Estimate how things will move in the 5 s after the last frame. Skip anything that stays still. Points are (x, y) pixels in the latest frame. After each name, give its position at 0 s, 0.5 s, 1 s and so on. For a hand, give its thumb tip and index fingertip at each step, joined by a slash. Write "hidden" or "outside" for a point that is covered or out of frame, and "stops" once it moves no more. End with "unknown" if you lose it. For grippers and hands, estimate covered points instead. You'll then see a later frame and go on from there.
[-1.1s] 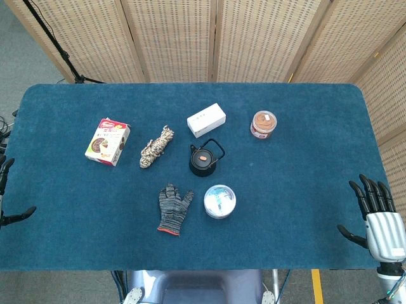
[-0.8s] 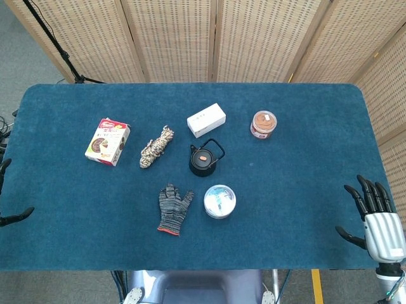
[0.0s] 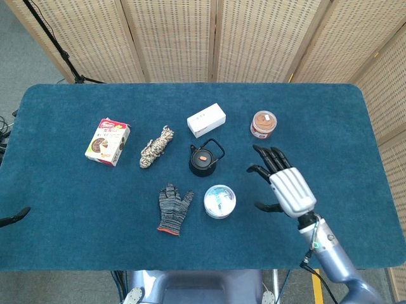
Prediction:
left robot hand: (30, 208)/(2, 161) (33, 210)/(6, 160) (33, 206)/(6, 157) (33, 205)/(6, 156) (34, 204)/(8, 155) stops
right robot hand: (255, 204)/(247, 170) (202, 182)/(199, 164) (199, 168)/(193, 158) (195, 163)/(190, 152) (197, 160)/(193, 151) (202, 162)/(200, 154) (206, 163)/(205, 154) (205, 162)/(204, 155) (203, 161)/(203, 155) (201, 159)/(201, 153) (197, 156)/(197, 149)

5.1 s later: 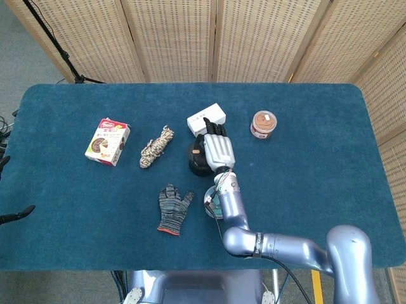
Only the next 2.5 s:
black teapot lid: (196, 153) (237, 151) (254, 163) (256, 166) stops
left robot hand: (35, 206)/(10, 156) (38, 210)/(16, 159) (41, 210)/(20, 160) (43, 216)/(23, 166) (44, 223)/(27, 173) (44, 227)/(29, 177)
right robot hand: (196, 156)/(196, 148) (236, 155)/(237, 147) (254, 163)/(255, 144) (279, 180)/(280, 151) (308, 199)/(310, 162) (325, 210)/(327, 168)

